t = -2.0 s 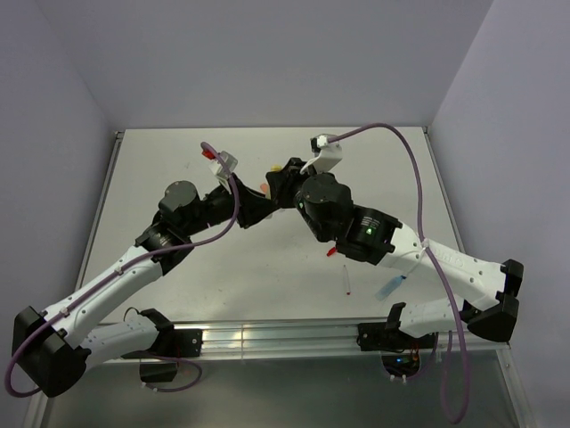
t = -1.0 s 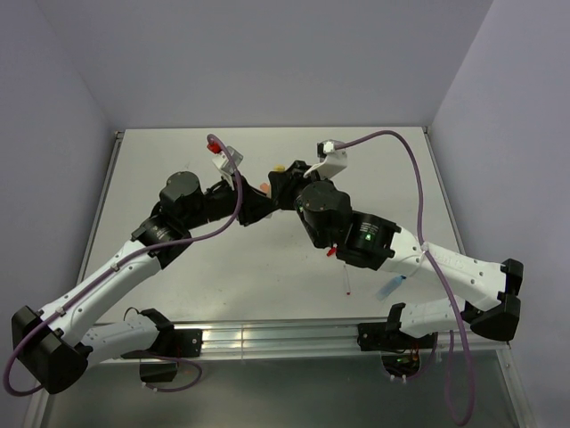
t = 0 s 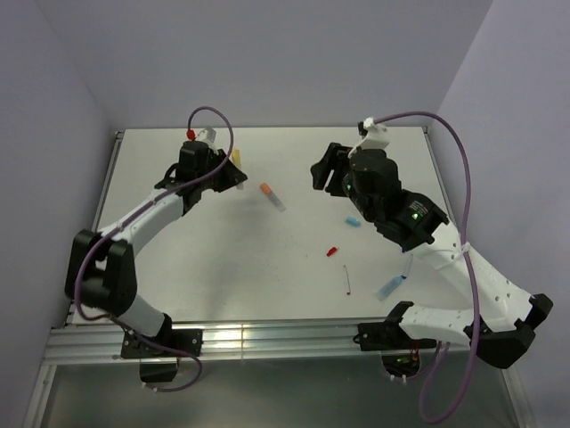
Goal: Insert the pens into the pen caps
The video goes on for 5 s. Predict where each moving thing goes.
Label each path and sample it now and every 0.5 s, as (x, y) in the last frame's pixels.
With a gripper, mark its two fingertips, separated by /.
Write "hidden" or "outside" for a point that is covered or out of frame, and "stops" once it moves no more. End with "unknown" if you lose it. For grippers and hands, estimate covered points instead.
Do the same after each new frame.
yellow highlighter: (238, 169) (240, 193) (240, 199) stops
thin white pen with red tip: (346, 280) (346, 280) (346, 280) (346, 280) (346, 280) (346, 280) (347, 280) (346, 280) (302, 230) (266, 194) (250, 195)
robot's left gripper: (243, 179)/(246, 178) (240, 204)/(244, 203) (235, 207)/(243, 205) (231, 187)/(241, 184) (238, 182)/(250, 181) (233, 190)/(245, 190) (231, 192)/(243, 193) (232, 192)/(243, 193) (250, 202)/(260, 204) (257, 205)/(264, 208) (259, 206)/(260, 206)
robot's right gripper: (313, 166)/(335, 169) (319, 192)/(339, 195) (321, 196)/(340, 198) (331, 208)/(351, 210) (338, 256)/(351, 258) (339, 268)/(350, 270) (340, 273)/(349, 275) (345, 274)/(345, 274) (321, 219)/(321, 219) (261, 184)/(261, 184) (248, 187)/(248, 187)

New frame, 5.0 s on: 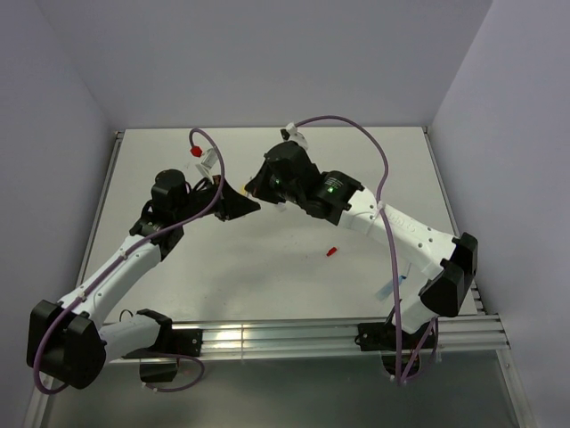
thin white pen with red tip: (248, 195) (248, 195) (248, 194) (248, 195) (248, 195) (248, 195) (248, 195) (258, 186) (266, 174) (271, 174) (271, 174)
small red pen cap: (331, 251) (331, 251) (331, 251) (331, 251) (331, 251) (331, 251) (325, 237) (304, 173) (288, 143) (275, 148) (275, 148)
robot's left gripper: (259, 206)/(259, 206) (259, 206)/(260, 206) (258, 205)/(259, 205) (257, 206)/(258, 206) (257, 206)/(258, 206) (257, 206)/(258, 206) (257, 206)/(258, 206) (271, 199)/(272, 199) (281, 181)/(281, 182) (285, 183)/(286, 184) (285, 184)/(285, 184)
robot's right gripper: (248, 187)/(248, 187) (270, 171)/(285, 176) (325, 233)/(337, 239) (329, 243)/(341, 250) (327, 242)/(338, 249) (329, 246)/(336, 251) (330, 243)/(331, 244) (301, 154)/(303, 154) (287, 134)/(288, 134) (274, 140)/(275, 140) (275, 140)/(276, 140)

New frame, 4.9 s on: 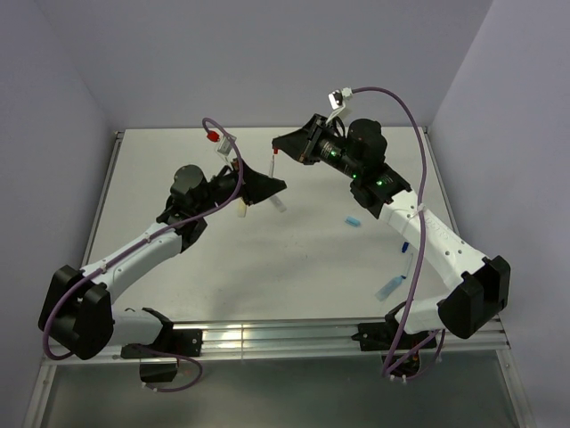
thin white pen with red tip: (271, 174) (271, 174) (271, 174) (270, 174) (268, 174) (267, 162) (266, 155) (265, 152) (261, 166) (263, 174) (263, 181)
small red pen cap: (275, 148) (275, 149) (273, 150) (271, 152) (270, 153) (268, 141) (268, 132) hidden (263, 146) (266, 154) (266, 160)
robot's left gripper: (285, 184)/(285, 184) (285, 184)/(286, 184) (285, 184)/(286, 185) (284, 182)/(284, 183) (281, 180)/(282, 180) (279, 167)/(280, 168) (277, 157)/(278, 158) (274, 156)/(276, 156) (273, 171)/(274, 172) (279, 180)/(280, 181) (280, 188)/(281, 190)
robot's right gripper: (275, 140)/(276, 140) (274, 141)/(275, 141) (271, 143)/(272, 143) (270, 143)/(271, 143) (268, 146)/(269, 147) (267, 135)/(268, 135) (267, 127)/(268, 127) (266, 126)/(267, 127) (260, 142)/(262, 142) (264, 151)/(265, 150) (263, 158)/(264, 156)

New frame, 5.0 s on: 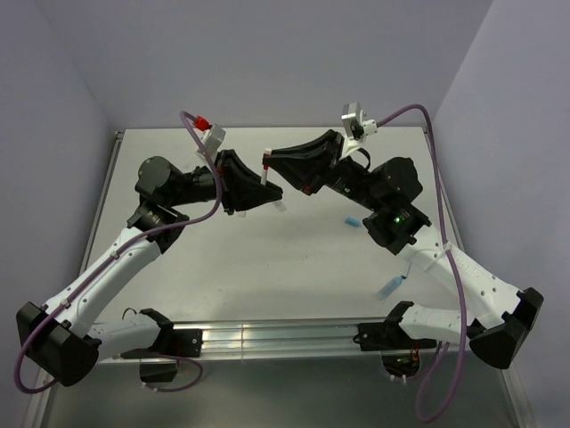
thin white pen with red tip: (263, 182) (266, 184) (280, 178) (290, 188) (293, 195) stops
small red pen cap: (266, 160) (267, 164) (280, 160) (288, 174) (291, 183) stops
light blue highlighter: (390, 287) (390, 287) (390, 287) (390, 287) (390, 287) (390, 287) (390, 287) (390, 287) (390, 287) (388, 284) (379, 263)
robot's left gripper: (280, 189)/(280, 191) (279, 181)/(279, 187) (261, 170)/(270, 180) (239, 180)/(253, 183) (235, 188)/(249, 190) (234, 190)/(248, 192) (237, 194)/(248, 194) (240, 197)/(250, 197) (240, 196)/(250, 196) (241, 197)/(251, 196) (251, 209)/(260, 208)
robot's right gripper: (263, 158)/(263, 157) (261, 162)/(262, 161) (295, 126)/(296, 126) (290, 165)/(291, 165) (291, 181)/(292, 181) (295, 177)/(309, 178) (361, 228)/(376, 238) (380, 264)/(392, 279) (387, 273)/(399, 288) (385, 282)/(387, 285) (371, 265)/(374, 268)

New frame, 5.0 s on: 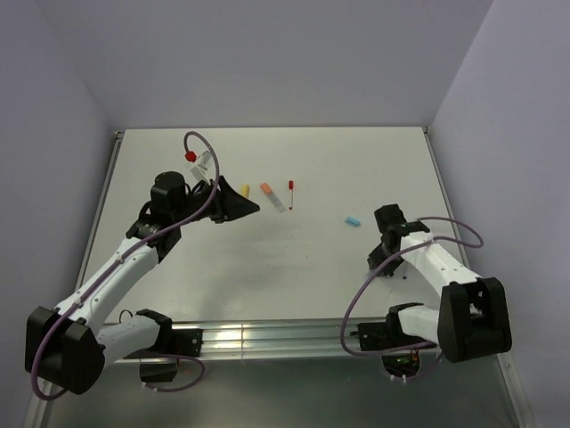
light blue highlighter: (381, 267) (332, 202) (298, 184) (287, 181) (281, 181) (277, 182) stops
robot's left gripper: (250, 208)/(259, 207) (262, 210)/(270, 212) (275, 195)/(285, 198) (275, 197)/(286, 200) (277, 196)/(284, 199) stops
robot's right gripper: (374, 269)/(377, 272) (326, 186)/(331, 189) (294, 180)/(299, 182) (280, 181)/(285, 183) (273, 185)/(279, 187) (269, 185)/(275, 187) (270, 169)/(280, 172) stops

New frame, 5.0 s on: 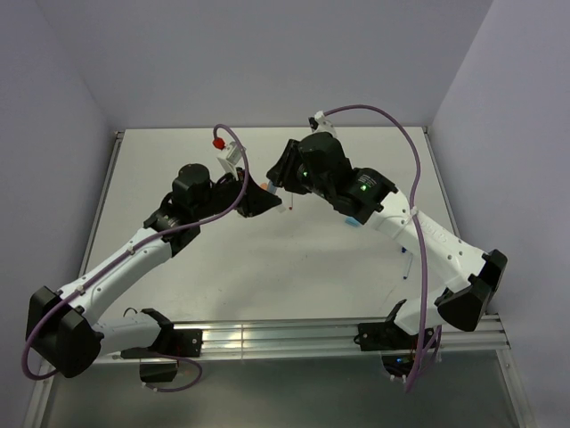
light blue highlighter: (273, 183) (259, 182) (250, 185) (248, 188) (246, 187) (245, 185) (244, 184) (250, 186) (265, 190) (292, 192) (299, 192)
light blue highlighter cap: (353, 221) (353, 221) (353, 221) (353, 221) (353, 221) (353, 221) (352, 221) (347, 209) (334, 180) (330, 150) (322, 151)
robot's left gripper: (278, 198)/(280, 200) (268, 200)/(271, 200) (257, 199)/(260, 199) (255, 202)/(257, 202) (252, 201)/(255, 201) (250, 198)/(253, 198) (250, 199)/(252, 199) (251, 200)/(254, 200) (265, 210)/(267, 210) (307, 207)/(306, 208) (308, 208)/(308, 209)
robot's right gripper: (269, 173)/(279, 176) (314, 163)/(333, 166) (346, 212)/(363, 214) (347, 227)/(364, 240) (349, 214)/(355, 233) (353, 218)/(355, 236) (352, 215)/(352, 227) (351, 214)/(352, 218) (333, 200)/(336, 202) (330, 133)/(332, 134) (320, 148)/(320, 148)

